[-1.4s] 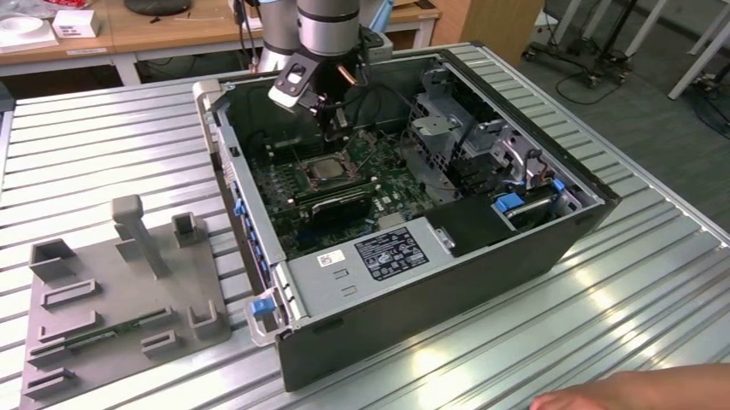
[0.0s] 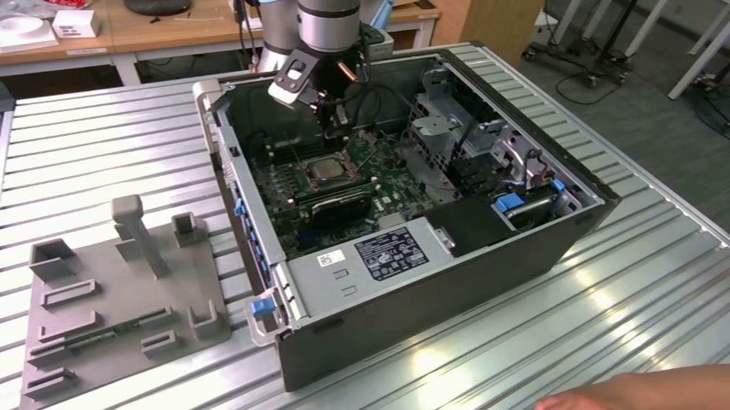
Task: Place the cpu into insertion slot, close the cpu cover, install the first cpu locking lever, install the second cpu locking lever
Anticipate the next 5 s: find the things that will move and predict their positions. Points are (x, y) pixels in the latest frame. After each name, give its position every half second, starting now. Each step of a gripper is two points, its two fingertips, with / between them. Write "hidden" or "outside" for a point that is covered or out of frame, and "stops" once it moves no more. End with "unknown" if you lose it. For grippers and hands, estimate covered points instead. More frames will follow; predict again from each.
gripper: (331, 148)/(331, 148) (331, 146)/(331, 146) (331, 145)/(331, 145) (331, 145)/(331, 144) (331, 142)/(331, 142) (331, 141)/(331, 141) (332, 141)/(332, 141) (334, 141)/(333, 140) (336, 140)/(336, 140) (341, 139)/(341, 139) (347, 138)/(346, 137)

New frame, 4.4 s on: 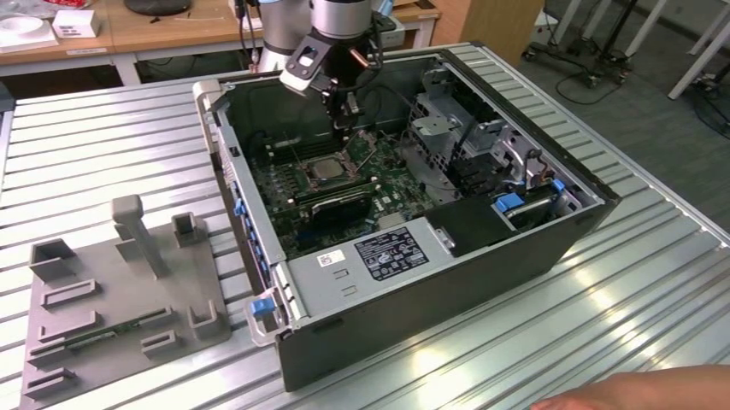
gripper: (340, 139)/(340, 139) (345, 138)/(345, 138) (352, 136)/(352, 136) (359, 135)/(359, 135) (366, 133)/(366, 133) (371, 132)/(371, 132) (377, 131)/(376, 130) (381, 130)/(381, 129) (383, 130)/(383, 130) (383, 133)/(383, 133) (383, 137)/(383, 137)

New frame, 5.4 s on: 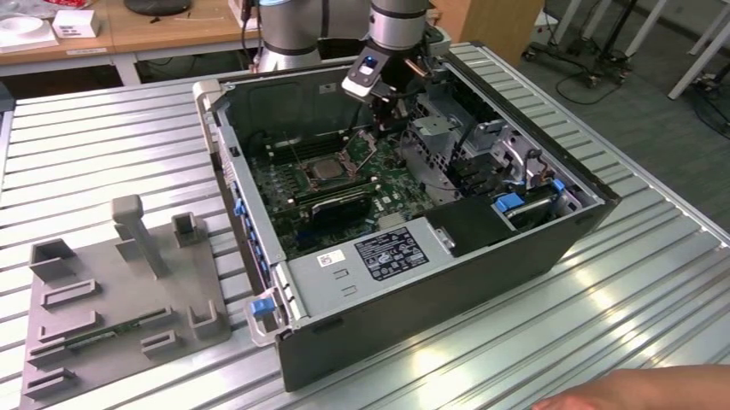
metal CPU cover: (360, 149) (360, 149) (359, 148) (357, 147) (352, 146) (346, 146) (338, 154) (327, 170) stops
gripper: (383, 139)/(382, 139) (382, 140)/(382, 140) (380, 141)/(380, 140) (374, 142)/(374, 142) (366, 144)/(366, 144) (358, 146)/(358, 146) (350, 147)/(350, 147) stops

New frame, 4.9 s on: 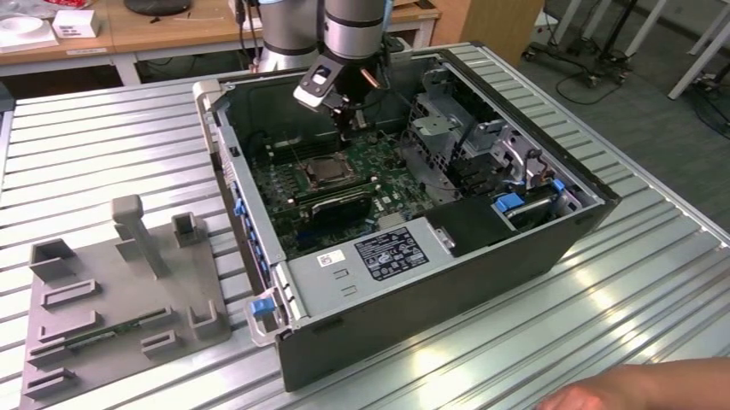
gripper: (346, 149)/(346, 149) (340, 152)/(340, 152) (333, 156)/(333, 156) stops

